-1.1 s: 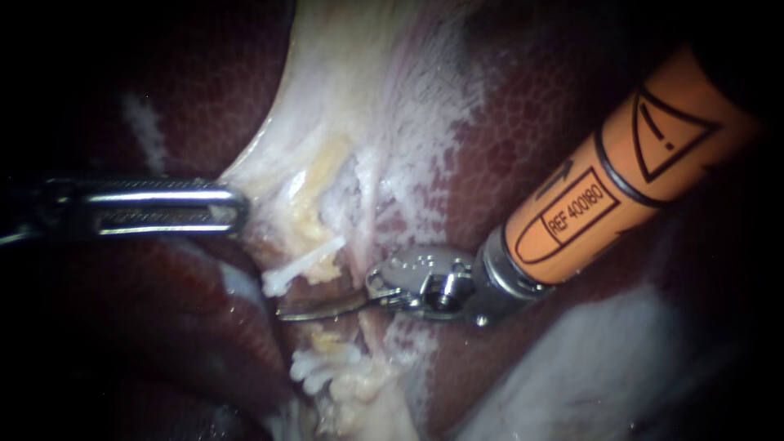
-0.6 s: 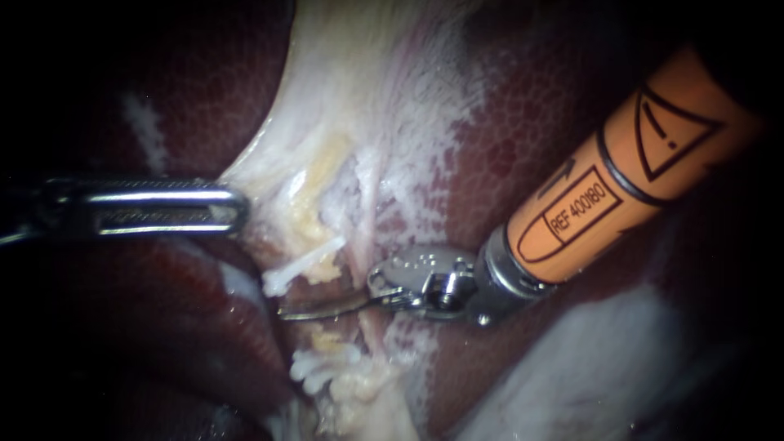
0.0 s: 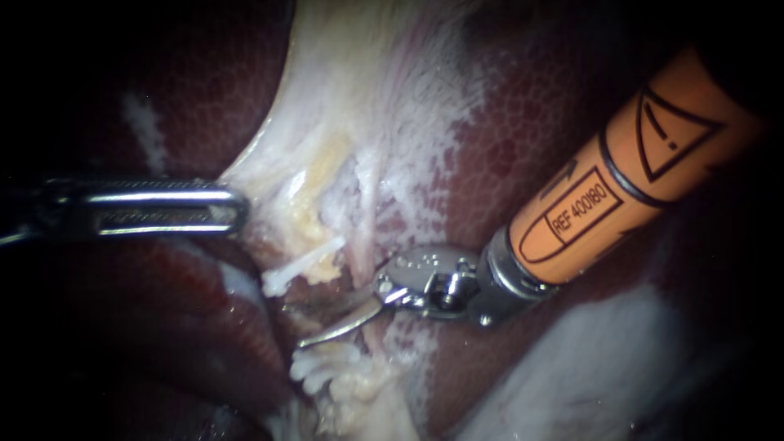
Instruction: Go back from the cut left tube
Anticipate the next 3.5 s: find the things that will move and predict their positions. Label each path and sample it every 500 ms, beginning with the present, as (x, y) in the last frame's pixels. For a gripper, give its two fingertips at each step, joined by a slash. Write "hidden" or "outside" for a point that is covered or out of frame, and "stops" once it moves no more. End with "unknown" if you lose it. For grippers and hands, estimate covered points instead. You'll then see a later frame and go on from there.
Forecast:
pale gallbladder: (326, 132) (326, 132) (326, 132) (326, 132) (326, 132) (332, 131) (352, 127) (365, 125)
left gripper: (244, 201)/(241, 222) (244, 201)/(241, 222) (244, 201)/(241, 222) (244, 201)/(241, 221) (245, 199)/(243, 220) (258, 199)/(256, 220) (292, 202)/(288, 221) (314, 203)/(310, 222)
right gripper (scissors): (284, 307)/(299, 344) (308, 299)/(324, 343) (377, 270)/(400, 319) (437, 228)/(463, 293) (467, 209)/(494, 284) (471, 207)/(497, 283) stops

